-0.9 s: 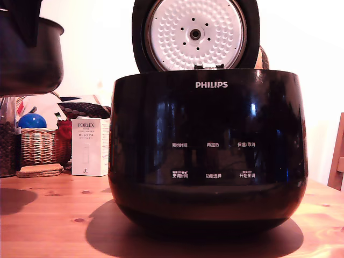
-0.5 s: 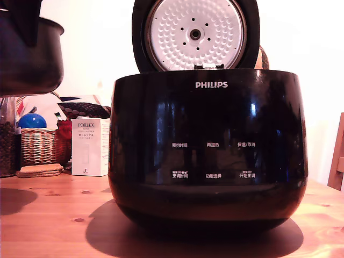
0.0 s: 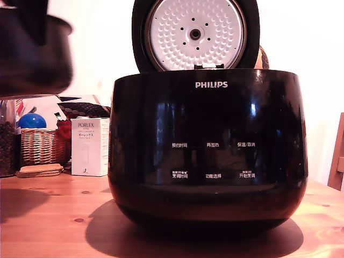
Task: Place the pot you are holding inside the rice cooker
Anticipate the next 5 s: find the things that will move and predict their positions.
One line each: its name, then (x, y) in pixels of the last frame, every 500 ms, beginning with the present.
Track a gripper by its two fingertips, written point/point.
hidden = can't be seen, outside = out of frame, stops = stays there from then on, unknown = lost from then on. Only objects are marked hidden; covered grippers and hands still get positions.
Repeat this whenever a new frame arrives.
dark metal inner pot: (18, 53) (73, 23) (116, 25) (158, 26) (186, 33) (191, 48) (193, 56) (194, 64) (197, 79) (200, 89) (202, 96)
black robot gripper: (41, 45)/(34, 41) outside outside outside outside (214, 50)/(209, 47) (214, 51)/(209, 49) (215, 60)/(209, 57) (217, 78)/(211, 73) (218, 85)/(213, 81) outside

